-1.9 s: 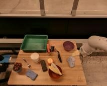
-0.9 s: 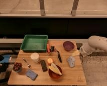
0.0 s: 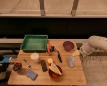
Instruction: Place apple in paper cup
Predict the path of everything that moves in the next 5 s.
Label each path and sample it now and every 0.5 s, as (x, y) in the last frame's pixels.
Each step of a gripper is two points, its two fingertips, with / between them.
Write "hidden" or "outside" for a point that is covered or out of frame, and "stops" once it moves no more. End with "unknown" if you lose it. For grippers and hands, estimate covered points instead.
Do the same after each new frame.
robot's right gripper: (73, 56)/(84, 55) (73, 55)/(83, 55) (66, 52)/(75, 50) (55, 53)/(64, 49) (56, 53)/(64, 49) (50, 55)/(58, 50) (48, 56)/(56, 50) (47, 58)/(55, 53) (47, 61)/(55, 56) (47, 63)/(54, 59) (46, 64)/(52, 60)

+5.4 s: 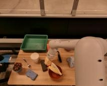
yellow-red apple: (49, 63) (50, 60) (51, 58) (51, 55) (49, 52) (42, 48) (37, 49) (36, 51) (35, 53) (35, 54) (35, 55)
robot's right gripper: (48, 63)/(50, 61) (49, 61)/(49, 61) (52, 57)/(52, 57) (51, 53)/(52, 53) (49, 50)/(49, 50) (42, 47)/(42, 46) (36, 48)/(36, 47) (35, 50)/(35, 50) (33, 54)/(36, 51) (32, 56)/(37, 50) (32, 56)/(38, 49)

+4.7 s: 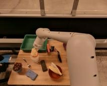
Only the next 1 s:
robot's right gripper: (32, 56)/(38, 50) (32, 55)/(38, 49) (35, 52)/(41, 46)

